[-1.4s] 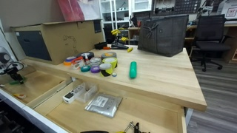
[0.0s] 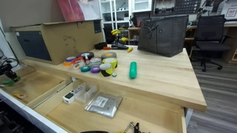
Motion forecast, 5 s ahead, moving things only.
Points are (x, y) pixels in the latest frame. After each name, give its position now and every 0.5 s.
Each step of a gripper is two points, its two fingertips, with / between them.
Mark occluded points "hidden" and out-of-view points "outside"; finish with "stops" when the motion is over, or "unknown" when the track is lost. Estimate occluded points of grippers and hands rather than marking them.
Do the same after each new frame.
green tape roll: (11, 81) (11, 81) (11, 81) (12, 81) (13, 80) (15, 79) (17, 80) (22, 80) (30, 74) (37, 69) (42, 67)
gripper: (17, 81)/(15, 81) (10, 83)/(9, 82) (11, 84)/(11, 83) (14, 82)/(14, 82) (17, 81)/(17, 80) (16, 81)/(16, 80) (17, 82)/(18, 81) (15, 87)/(18, 86) (23, 81)/(25, 80) (37, 73)/(38, 71) (44, 70)/(45, 69)

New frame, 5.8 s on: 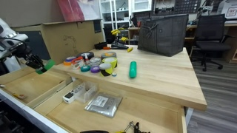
green tape roll: (46, 67) (54, 70) (59, 65) (59, 53) (54, 57) (55, 64) (58, 62) (59, 62) (60, 63) (61, 65) (63, 66)
gripper: (46, 71)/(46, 70) (54, 76)/(55, 74) (61, 72)/(61, 70) (62, 58)/(62, 57) (56, 62)/(56, 60) (58, 71)/(57, 69) (62, 67)/(62, 66) (60, 65)/(59, 64) (62, 68)/(61, 66) (64, 69)/(64, 68) (66, 70)/(65, 69)

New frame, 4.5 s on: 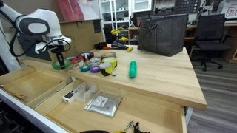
green tape roll: (61, 65) (63, 66) (69, 67) (76, 68) (77, 68) (75, 66) (73, 66) (73, 66) (75, 66) (77, 62) (72, 71)
red packing tape dispenser: (78, 63) (79, 62) (83, 62) (85, 61) (86, 61) (86, 61) (86, 61) (86, 61) (87, 60) (88, 59) (87, 61)
teal tape roll: (86, 68) (86, 68) (86, 69) (89, 69) stops
small white glue bottle: (87, 59) (87, 59) (88, 58) (89, 58) (90, 58) (90, 58) (90, 58) (90, 58) stops
gripper: (64, 69)/(63, 68) (65, 70)/(65, 69) (71, 71)/(71, 70) (80, 73)/(79, 72) (80, 72)/(80, 71) (80, 70)/(79, 69) (76, 66)/(75, 66) (78, 70)/(77, 69) (83, 68)/(80, 66) (83, 56)/(79, 52) (74, 52)/(69, 47)

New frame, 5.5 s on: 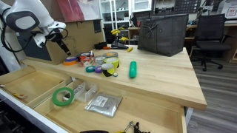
green tape roll: (63, 97) (61, 106) stops
gripper: (70, 55)/(65, 50) (62, 67)/(57, 61) (55, 81)/(50, 75) (54, 94)/(49, 86) (59, 98)/(53, 90) (63, 98)/(55, 92) (63, 106)/(53, 101) (71, 109)/(60, 105) (74, 105)/(64, 102) (73, 105)/(62, 102) (73, 111)/(62, 108)

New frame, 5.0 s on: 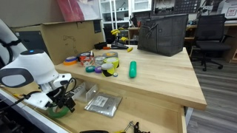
green tape roll: (60, 107) (60, 107) (61, 108) (62, 100) (62, 91) (64, 86) (69, 70) (69, 63) (67, 63) (65, 64) (66, 65)
gripper: (73, 111)/(62, 108) (73, 110)/(62, 107) (73, 109)/(68, 108) (72, 104)/(69, 103) (72, 90)/(69, 89) (71, 90)/(69, 89) (76, 75)/(74, 73) (72, 64)/(71, 62) (69, 67)/(68, 65) stops

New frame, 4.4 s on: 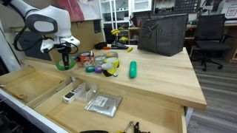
green tape roll: (65, 64) (66, 65) (67, 66) (74, 68) (75, 66) (74, 63) (73, 64) (74, 64) (74, 65) (72, 64) (70, 66)
gripper: (68, 69)/(67, 67) (68, 68)/(68, 66) (68, 71)/(68, 70) (75, 72)/(75, 71) (77, 69)/(77, 68) (75, 66)/(75, 65) (75, 67)/(74, 66) (76, 67)/(75, 66) (76, 67)/(75, 66) (74, 67)/(73, 66) (71, 68)/(70, 67)

